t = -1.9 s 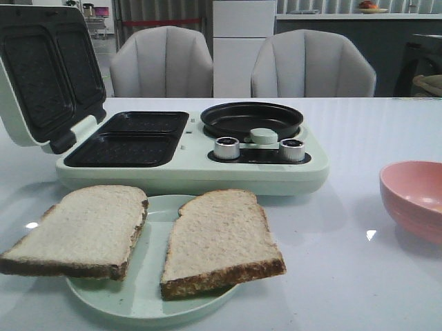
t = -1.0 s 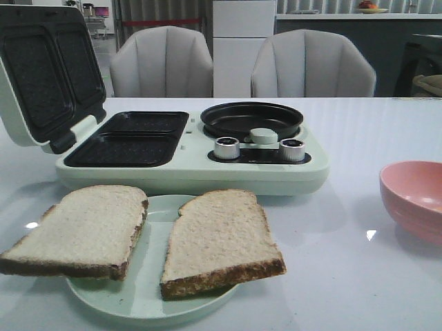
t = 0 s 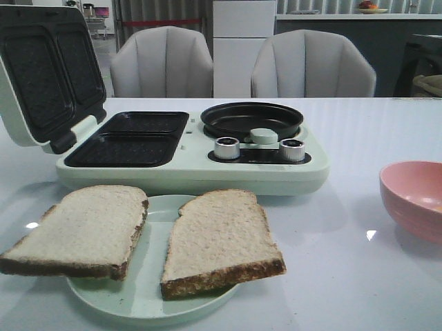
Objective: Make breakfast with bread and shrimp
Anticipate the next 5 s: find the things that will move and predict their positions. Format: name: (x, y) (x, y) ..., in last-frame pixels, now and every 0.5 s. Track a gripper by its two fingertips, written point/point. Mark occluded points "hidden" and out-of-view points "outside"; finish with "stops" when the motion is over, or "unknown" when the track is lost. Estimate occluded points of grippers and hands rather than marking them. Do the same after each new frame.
pale bread slice: (83, 232) (83, 232) (83, 232) (83, 232) (83, 232) (83, 231) (84, 224) (88, 211) (104, 181) (112, 65) (136, 24)
robot's left gripper: outside outside outside outside outside (10, 208)/(12, 274) (41, 214)/(38, 267) (41, 232)/(39, 254) (33, 176)/(34, 196) (18, 21)/(25, 44) outside

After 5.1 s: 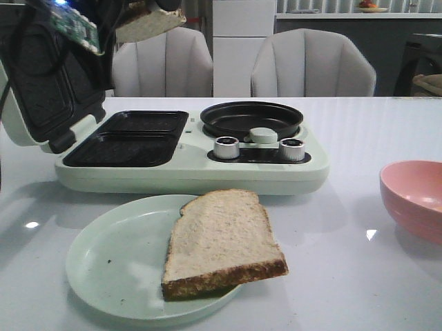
pale bread slice: (145, 22) (147, 71) (146, 98) (146, 111) (146, 113) stops
robot's left gripper: outside/(86, 8) (109, 47)/(114, 60) (115, 72)/(120, 84) (110, 63)/(120, 91) (87, 55)/(104, 83) (78, 46)/(104, 75) outside outside outside stops
robot's right gripper: outside outside outside outside outside outside outside outside outside (346, 151)/(393, 182) (271, 250)/(318, 275)

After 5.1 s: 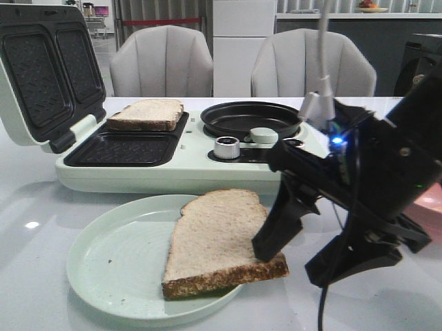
tan bread slice: (222, 243) (222, 243) (230, 203) (197, 80) (132, 77) (119, 134) (122, 143) stops
robot's right gripper: (260, 254)/(305, 278) (250, 257)/(274, 271) (248, 180)/(267, 193) (219, 56)/(235, 75) (148, 67)/(162, 81) (130, 107)/(157, 132) (133, 74)/(169, 101) (267, 12)/(312, 19) outside outside outside

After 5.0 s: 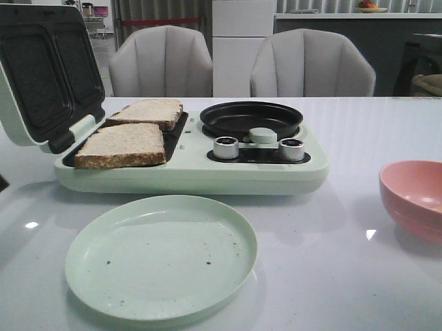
mint green sandwich maker lid: (48, 76) (48, 76) (48, 76) (49, 76) (52, 74) (63, 73) (102, 98) (127, 119) stops
robot's left gripper: outside outside outside outside outside outside (44, 7)/(50, 1) outside outside outside outside

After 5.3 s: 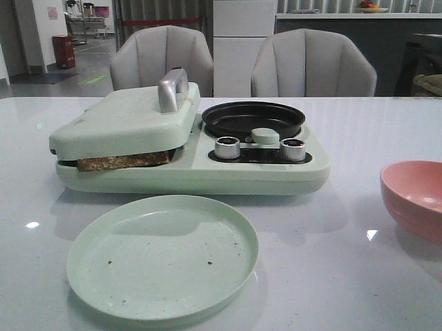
pink bowl: (434, 201) (434, 201) (432, 191) (427, 165) (397, 126) (328, 65) (269, 14) (268, 15) (267, 15) (271, 20) (275, 21)
shrimp: (441, 208) (441, 208) (439, 198) (435, 173) (406, 138) (332, 87) (269, 45) (266, 48) (262, 52) (266, 57) (270, 56)
robot's right gripper: outside outside outside outside outside outside outside (268, 6)/outside outside (272, 10)/outside outside

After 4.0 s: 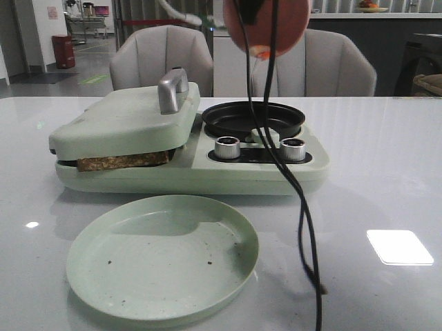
pink bowl: (267, 15) (271, 20) (275, 20) (277, 2) (277, 12) (339, 34) (371, 105) (403, 176) (403, 196) (406, 197) (407, 198)
shrimp: (262, 52) (266, 57) (271, 54) (268, 39) (227, 123) stops
robot's right gripper: outside (272, 12)/outside outside outside outside outside outside outside outside outside outside

